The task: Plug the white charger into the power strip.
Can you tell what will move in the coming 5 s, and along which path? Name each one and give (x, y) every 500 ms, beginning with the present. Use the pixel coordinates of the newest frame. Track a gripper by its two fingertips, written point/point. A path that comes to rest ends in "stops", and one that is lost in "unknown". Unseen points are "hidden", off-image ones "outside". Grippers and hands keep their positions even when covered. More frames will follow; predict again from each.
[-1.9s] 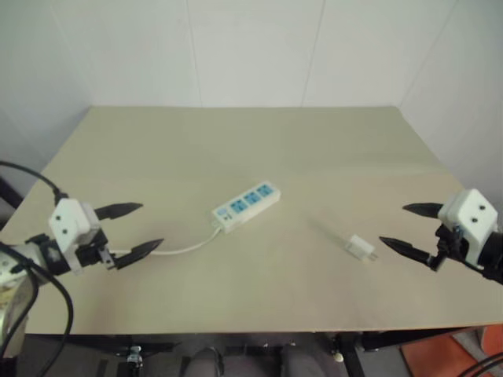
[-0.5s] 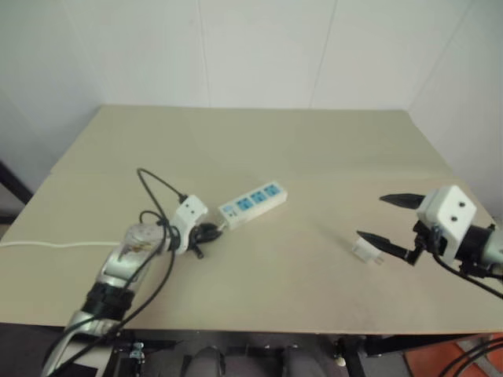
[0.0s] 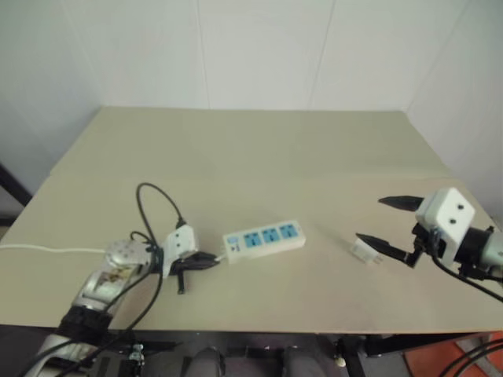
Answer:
white power strip with blue sockets: (264, 241) (266, 244) (265, 244) (265, 248) (264, 251) (266, 256) (268, 259) stops
white charger: (365, 251) (365, 251) (365, 251) (365, 251) (365, 251) (366, 251) (368, 251) (369, 252) (365, 243) (358, 229) (331, 192)
left gripper: (219, 258)/(220, 262) (211, 232)/(217, 262) (242, 230)/(249, 260) (241, 234)/(248, 264) (239, 237)/(247, 267) (240, 242)/(247, 272) (243, 243)/(249, 274) stops
right gripper: (377, 201)/(355, 233) (376, 200)/(354, 233) (371, 200)/(350, 233) (372, 198)/(351, 231) (372, 195)/(352, 228) (372, 196)/(353, 224) (364, 220)/(352, 239) (356, 244)/(350, 255) (350, 241)/(346, 249) (344, 226)/(339, 233) (317, 187)/(313, 193)

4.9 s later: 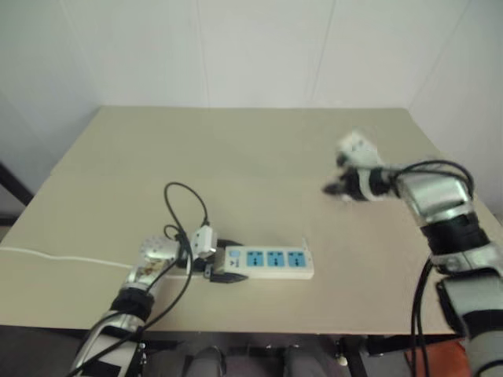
white charger: (340, 188) (293, 206) (272, 227) (263, 239) (257, 241) (251, 242) (245, 242) (246, 246) (248, 249) stops
right gripper: (325, 186)/(321, 191) (285, 193)/(278, 203) (263, 214)/(258, 226) (254, 227)/(250, 240) (248, 229)/(244, 242) (242, 229)/(239, 242) (236, 229)/(233, 243) (237, 235)/(234, 247) (239, 238)/(236, 251) stops

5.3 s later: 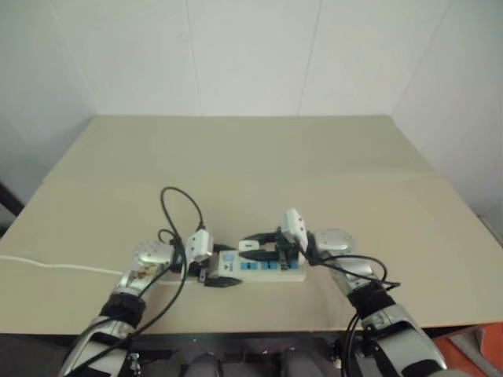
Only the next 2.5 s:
left gripper: (237, 250)/(242, 281) (238, 251)/(243, 282) (236, 251)/(241, 285) (231, 248)/(235, 284) (209, 233)/(211, 269) (182, 229)/(186, 265)
right gripper: (241, 240)/(238, 254) (242, 240)/(238, 255) (249, 238)/(245, 261) (266, 231)/(262, 262) (322, 211)/(313, 244) (366, 218)/(354, 251)

